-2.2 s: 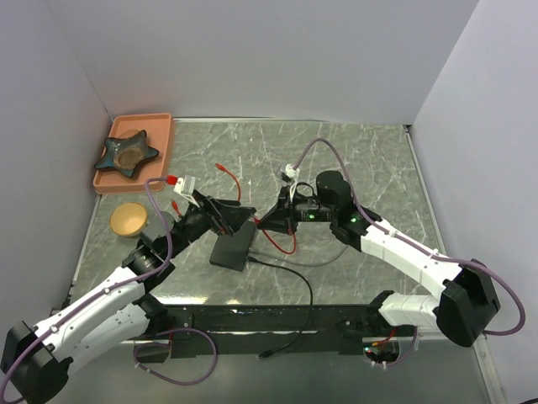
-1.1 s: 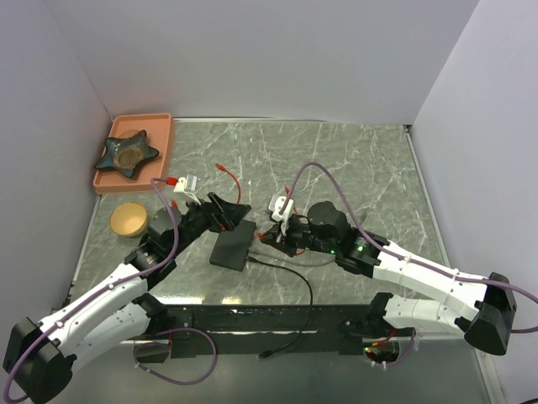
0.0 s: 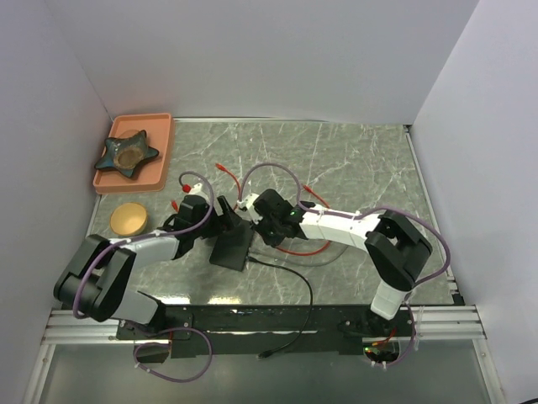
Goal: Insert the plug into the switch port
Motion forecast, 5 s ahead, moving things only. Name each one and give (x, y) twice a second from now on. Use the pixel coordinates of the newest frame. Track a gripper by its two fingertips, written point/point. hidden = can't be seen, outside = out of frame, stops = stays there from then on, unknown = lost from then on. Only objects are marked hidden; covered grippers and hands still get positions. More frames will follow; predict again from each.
black cable: (301, 305) (299, 309) (299, 309) (299, 309) (299, 309) (295, 312) (290, 313) (282, 313) (280, 312) stops
robot's left gripper: (220, 227)/(241, 219) (226, 227)/(247, 221) (226, 228)/(243, 223) (225, 226)/(241, 222) (226, 227)/(243, 223) (228, 226)/(243, 224) (229, 226)/(244, 225) (229, 224)/(242, 223) stops
robot's right gripper: (267, 242)/(268, 241) (268, 253)/(269, 252) (264, 252)/(265, 251) (261, 248)/(262, 247) (261, 248)/(262, 246) (261, 248)/(261, 247) (260, 248)/(261, 247) (257, 247)/(258, 246) (256, 245)/(257, 244) stops

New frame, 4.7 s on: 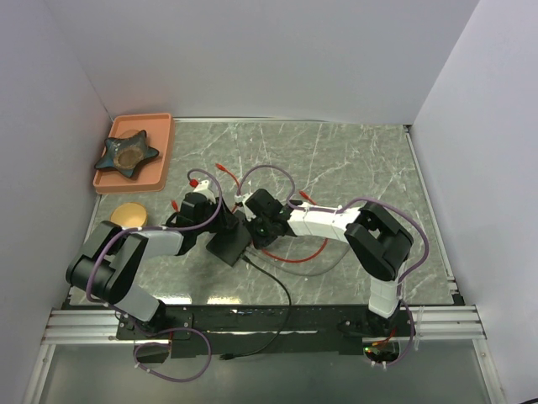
red ethernet cable: (304, 241) (303, 239) (303, 239) (303, 237) (303, 233) stops
black cable: (280, 311) (277, 308) (275, 307) (279, 305) (286, 302) (294, 306) stops
robot's left gripper: (230, 221)/(239, 220) (228, 218)/(236, 217) (231, 216)/(239, 215) (233, 214)/(242, 213) (225, 222)/(241, 219) (204, 235)/(224, 225) (191, 227)/(211, 216) (183, 224)/(202, 213) (178, 228)/(199, 213) (174, 220)/(193, 204) (176, 221)/(192, 209)
robot's right gripper: (256, 244)/(257, 243) (253, 241)/(254, 240) (254, 239)/(255, 238) (255, 238)/(256, 237) (253, 237)/(258, 234) (241, 224)/(258, 213) (244, 218)/(267, 205) (252, 219)/(274, 207) (254, 224)/(275, 210) (256, 228)/(277, 214) (258, 230)/(279, 216)

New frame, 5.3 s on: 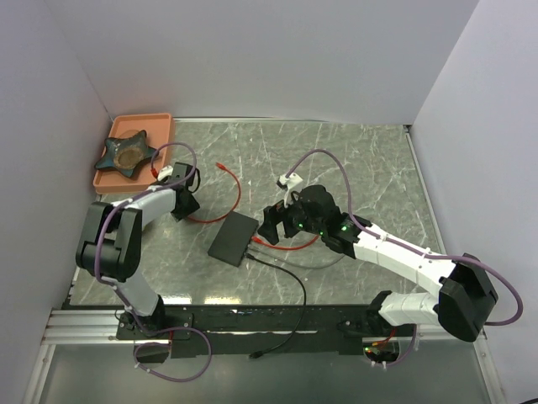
red ethernet cable: (219, 203) (235, 195) (268, 207) (287, 239) (297, 248) (300, 250) (297, 248) (303, 251) (309, 249) (314, 249) (314, 253)
robot's left gripper: (182, 216)/(191, 211) (197, 198)/(197, 198) (232, 176)/(232, 176) (250, 202)/(250, 202) (261, 207)/(261, 207) (264, 209)/(264, 209) (259, 205)/(259, 205) (263, 208)/(263, 208) (246, 201)/(268, 207) (240, 202)/(257, 214) (264, 217)/(268, 221)
robot's right gripper: (259, 230)/(280, 216) (266, 225)/(288, 212) (274, 212)/(296, 198) (263, 212)/(277, 203) (257, 206)/(265, 202) (258, 200)/(259, 199) (261, 197)/(268, 193) (258, 198)/(260, 197) (262, 200)/(262, 200) (259, 234)/(259, 234) (257, 247)/(257, 247)

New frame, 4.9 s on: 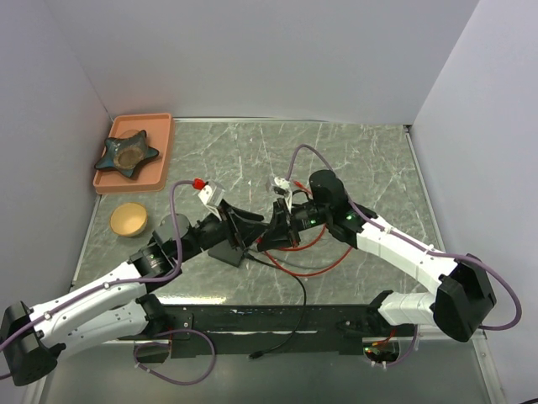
red ethernet cable: (315, 254) (304, 244) (278, 232) (268, 227) (265, 226) (265, 226) (265, 226) (275, 226) (310, 221) (319, 224) (319, 226)
robot's left gripper: (263, 217)/(270, 224) (257, 213)/(258, 213) (242, 200)/(242, 200) (227, 204)/(228, 203) (227, 204)/(227, 204) (225, 205)/(226, 204) (226, 205)/(226, 204) (219, 209)/(232, 199) (206, 212)/(227, 197) (190, 211)/(213, 196) (203, 229)/(225, 219)
robot's right gripper: (257, 247)/(257, 247) (256, 245)/(256, 233) (258, 226)/(273, 202) (233, 225)/(251, 206) (229, 218)/(243, 204) (228, 220)/(237, 212) (230, 220)/(230, 219) (232, 217)/(232, 217) (277, 207)/(277, 207) (283, 219)/(284, 219) (272, 233)/(272, 233)

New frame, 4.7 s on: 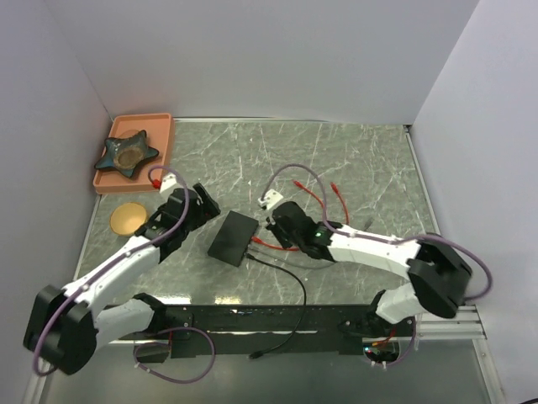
black network switch: (233, 238) (233, 238) (233, 238) (233, 238) (233, 238) (229, 241) (224, 246) stops
red ethernet cable: (300, 231) (300, 231) (300, 231) (300, 231) (300, 231) (298, 235) (294, 242) stops
red ethernet cable: (323, 226) (317, 226) (313, 226) (311, 225) (310, 225) (306, 224) (300, 223) (298, 224) stops
black cable: (294, 306) (294, 306) (294, 306) (294, 306) (294, 306) (285, 311) (272, 318) stops
grey ethernet cable: (318, 258) (318, 258) (318, 258) (318, 258) (318, 258) (315, 262) (310, 269) stops
robot's left gripper: (193, 218)/(216, 204) (208, 228)/(230, 220) (218, 226)/(239, 219) (221, 225)/(241, 219) (222, 225)/(242, 219) (222, 224)/(242, 219) (222, 224)/(240, 220) (224, 224)/(237, 222) stops
robot's right gripper: (279, 232)/(279, 232) (270, 235)/(271, 234) (268, 236)/(269, 236) (267, 236)/(267, 236) (265, 235)/(265, 235) (263, 236)/(263, 236) (258, 244)/(258, 244) stops

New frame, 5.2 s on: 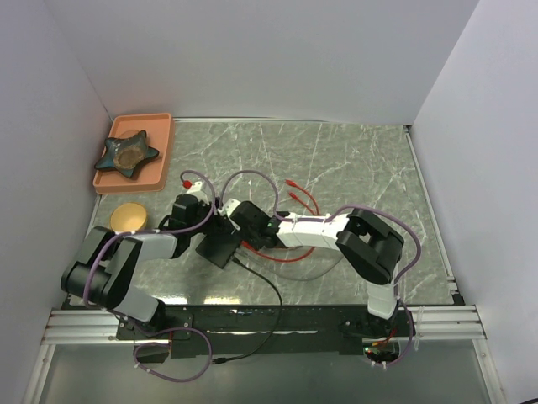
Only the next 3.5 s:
black network switch: (221, 242) (220, 241) (220, 241) (220, 241) (220, 241) (241, 205) stops
red ethernet cable: (294, 241) (290, 236) (290, 236) (290, 236) (290, 236) (301, 198) stops
red ethernet cable: (295, 225) (291, 221) (291, 221) (291, 221) (291, 221) (300, 185) stops
black cable: (270, 314) (274, 311) (274, 311) (274, 311) (274, 311) (293, 273) stops
grey ethernet cable: (308, 268) (308, 266) (308, 266) (308, 266) (308, 266) (324, 236) stops
robot's left gripper: (220, 221)/(236, 219) (205, 227)/(227, 218) (182, 223)/(204, 210) (163, 227)/(182, 209) (164, 228)/(182, 210) (164, 227)/(183, 210) (167, 222)/(185, 207) (172, 215)/(190, 204)
robot's right gripper: (253, 240)/(254, 239) (237, 220)/(252, 207) (227, 233)/(245, 213) (207, 289)/(217, 263) (203, 304)/(213, 280) (226, 252)/(243, 237) (231, 239)/(248, 219) (267, 219)/(290, 197)

